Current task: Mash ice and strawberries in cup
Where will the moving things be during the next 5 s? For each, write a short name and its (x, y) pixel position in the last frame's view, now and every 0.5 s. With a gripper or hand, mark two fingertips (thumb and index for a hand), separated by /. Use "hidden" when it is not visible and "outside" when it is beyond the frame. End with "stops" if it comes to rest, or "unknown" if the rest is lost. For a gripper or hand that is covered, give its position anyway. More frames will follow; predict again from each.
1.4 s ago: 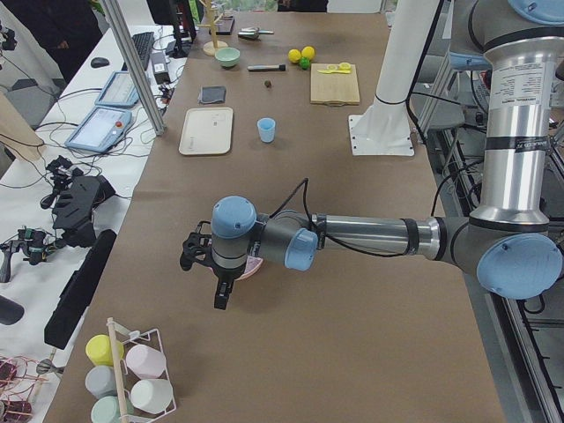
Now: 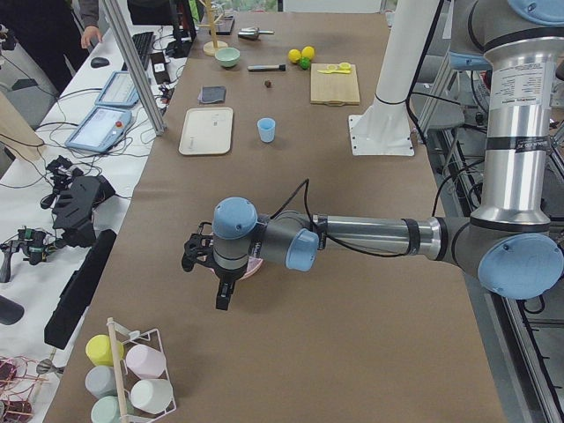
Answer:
human hand: (100, 41)/(86, 48) (102, 49)/(91, 56) (105, 57)/(96, 63) stops
robot's left gripper: (224, 304)/(233, 274) (224, 305)/(232, 274) (225, 306)/(234, 276) (226, 307)/(234, 276) (226, 307)/(234, 276) (226, 307)/(234, 276) (226, 308)/(234, 277) (227, 309)/(235, 278) (227, 308)/(235, 278) (233, 297)/(240, 266) (221, 275)/(232, 245)

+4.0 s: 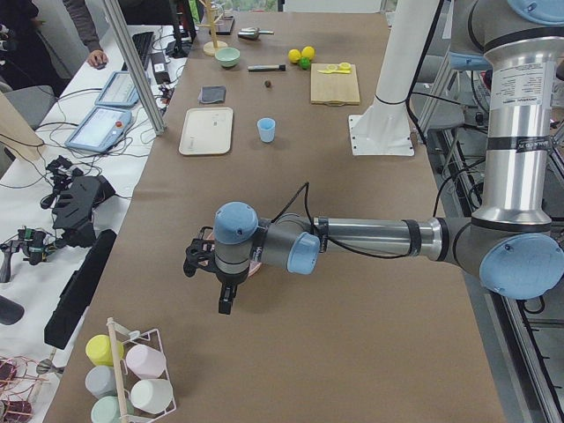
robot's left gripper: (227, 308)/(235, 277) (233, 296)/(240, 265) (220, 274)/(231, 244) (218, 256)/(232, 229) (215, 247)/(229, 224) (218, 251)/(230, 231) (218, 246)/(227, 229) (222, 246)/(230, 230) (225, 248)/(233, 232) stops

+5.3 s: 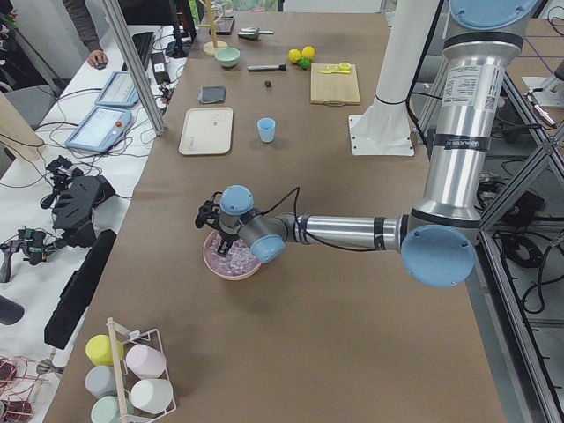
clear ice cube: (221, 256) (221, 256) (221, 256) (221, 256) (217, 253) (211, 244) (204, 217) (225, 168) (245, 130) (257, 128) (269, 127)
robot's left gripper: (224, 252)/(232, 237) (225, 253)/(232, 238) (226, 251)/(231, 241) (226, 251)/(231, 242) (227, 248)/(230, 242) (216, 238)/(219, 231) (200, 203)/(203, 195) (218, 141)/(220, 134) (248, 121)/(250, 115) (261, 121)/(263, 116) (267, 123)/(269, 117)

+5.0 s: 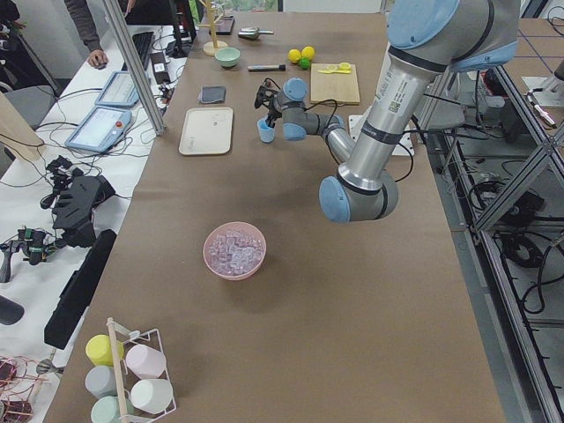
human hand: (107, 61)/(99, 66) (107, 61)/(99, 66) (107, 61)/(99, 66) (107, 61)/(99, 66) (107, 61)/(99, 66) (106, 45)/(96, 51) (106, 29)/(93, 35) outside outside outside outside
robot's left gripper: (267, 123)/(269, 117) (266, 125)/(267, 119) (262, 127)/(267, 110) (251, 129)/(256, 111) (232, 172)/(242, 154) (237, 213)/(249, 194) (236, 234)/(245, 212) (233, 246)/(238, 223) (233, 258)/(235, 234) (235, 254)/(236, 232) (239, 255)/(240, 237)

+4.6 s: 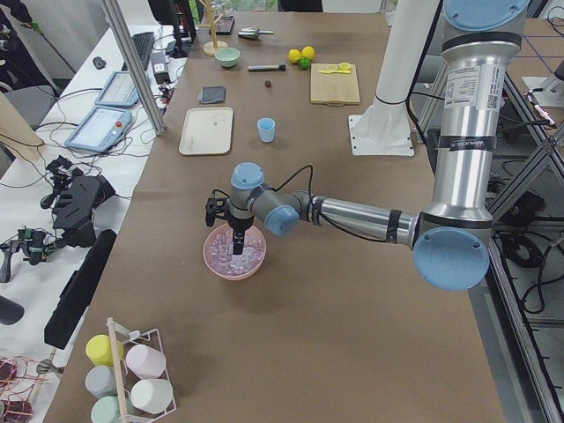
clear ice cube: (245, 256) (245, 256) (245, 256) (245, 256) (246, 257) (246, 257) (245, 251) (242, 243) (228, 224) (236, 189) (255, 146)
robot's left gripper: (236, 254)/(237, 232) (240, 254)/(241, 239) (243, 254)/(244, 242) (244, 256)/(245, 244) (245, 257)/(246, 247) (245, 258)/(246, 249) (245, 256)/(246, 250) (241, 244)/(242, 238) (223, 222)/(225, 216) (222, 153)/(223, 147) (253, 122)/(254, 117)

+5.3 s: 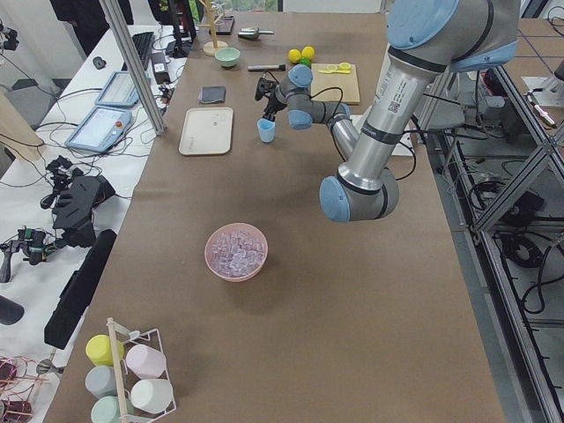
robot's left gripper: (264, 119)/(265, 114) (263, 121)/(264, 116) (260, 123)/(261, 118) (257, 121)/(261, 104) (241, 133)/(242, 115) (231, 176)/(227, 157) (239, 201)/(225, 182) (237, 221)/(218, 203) (241, 241)/(221, 225) (242, 249)/(222, 233) (236, 258)/(215, 244)

